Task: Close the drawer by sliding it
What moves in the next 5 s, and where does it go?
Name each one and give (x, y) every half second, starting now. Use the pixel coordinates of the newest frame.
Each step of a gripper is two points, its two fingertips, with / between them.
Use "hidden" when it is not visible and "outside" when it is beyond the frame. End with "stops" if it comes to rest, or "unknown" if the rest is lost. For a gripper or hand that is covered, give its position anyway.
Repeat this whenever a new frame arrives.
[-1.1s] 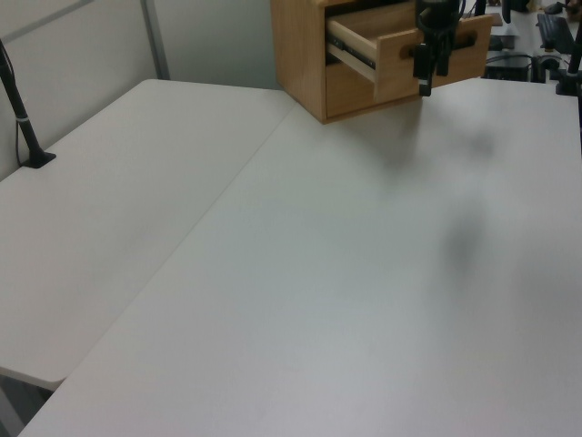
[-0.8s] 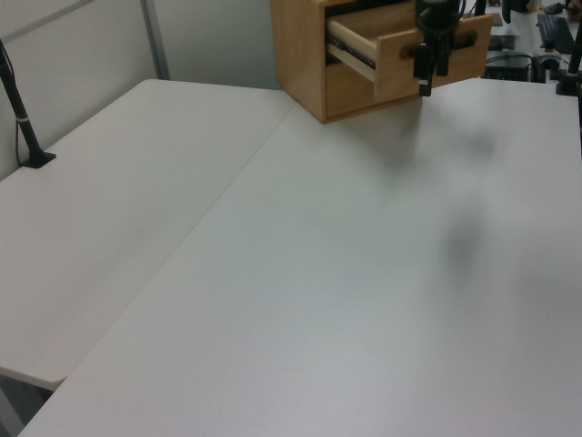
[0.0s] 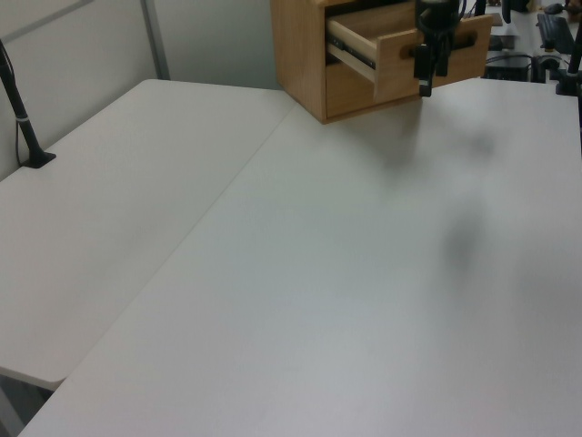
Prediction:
wooden drawer with black handle: (411, 47) (411, 47) (411, 47) (411, 47) (411, 47) (403, 42) (392, 37) (383, 34) (378, 31) stops
gripper: (441, 76)/(426, 96) (441, 76)/(426, 95) (441, 84)/(430, 93) (438, 99)/(430, 103) (418, 85)/(410, 87) (409, 70)/(401, 72) (386, 64)/(378, 65) (376, 48)/(369, 48) (372, 39)/(364, 39) (374, 38)/(367, 38) (375, 34)/(368, 34)

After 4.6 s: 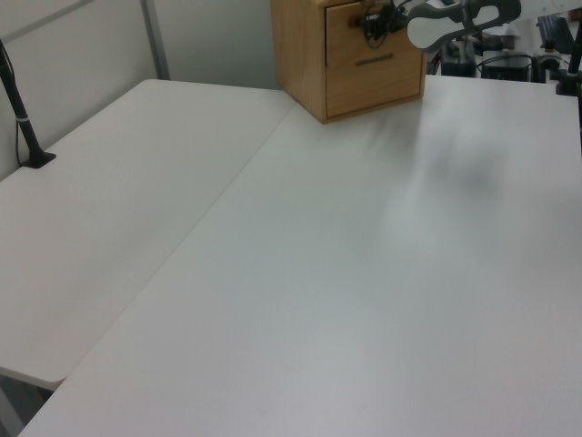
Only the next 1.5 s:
gripper: (374, 37)/(367, 37) (376, 32)/(368, 32) (376, 31)/(368, 31) (385, 31)/(376, 33)

